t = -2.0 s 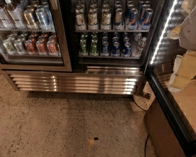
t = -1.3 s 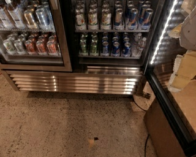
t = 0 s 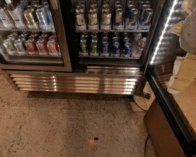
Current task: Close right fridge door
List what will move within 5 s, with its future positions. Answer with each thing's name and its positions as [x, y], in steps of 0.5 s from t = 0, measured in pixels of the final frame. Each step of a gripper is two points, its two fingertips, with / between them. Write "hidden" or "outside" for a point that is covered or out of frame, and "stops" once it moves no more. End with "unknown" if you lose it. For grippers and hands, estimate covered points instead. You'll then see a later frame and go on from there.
steel-framed glass fridge door: [181, 66] [181, 66] [181, 66] [181, 66] [181, 66] [169, 57] [140, 46] [103, 42] [87, 41] stops
robot gripper: [171, 91]/[170, 31] [168, 92]/[172, 29] [164, 93]/[174, 28] [162, 92]/[176, 28] [161, 91]/[177, 26] [161, 91]/[177, 26] [161, 91]/[177, 26] [161, 91]/[177, 26] [161, 90]/[176, 25] [158, 90]/[172, 27] [151, 95]/[159, 39]

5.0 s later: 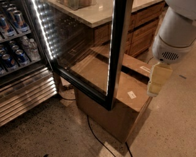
robot gripper: [151, 95]/[159, 39] [152, 95]/[158, 40] [155, 95]/[158, 47] [156, 95]/[155, 49] [157, 95]/[154, 50] [158, 95]/[151, 51] [160, 96]/[145, 55] [156, 94]/[144, 59] [153, 89]/[144, 63] [149, 83]/[144, 69] [146, 78]/[145, 75]

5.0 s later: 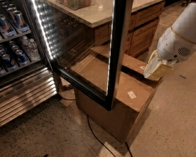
steel-framed glass fridge door: [87, 41] [87, 41] [87, 41] [87, 41] [87, 41] [87, 41] [86, 43] [87, 47] [107, 50] [130, 51] [137, 52]
robot gripper: [146, 78]/[145, 75] [146, 75]/[144, 72] [144, 70]/[142, 67] [142, 63]/[140, 61] [140, 56]/[138, 54] [136, 61]/[134, 59] [135, 63]/[133, 60] stops

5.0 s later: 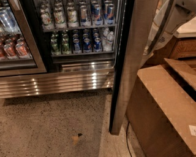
steel-framed glass fridge door: [137, 52] [144, 47] [152, 42] [152, 44] [151, 47] [152, 49] [153, 51] [156, 53] [158, 55] [155, 55] [139, 54]

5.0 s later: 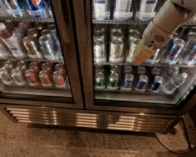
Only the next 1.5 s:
steel-framed glass fridge door: [139, 54] [116, 53] [103, 51] [95, 49]

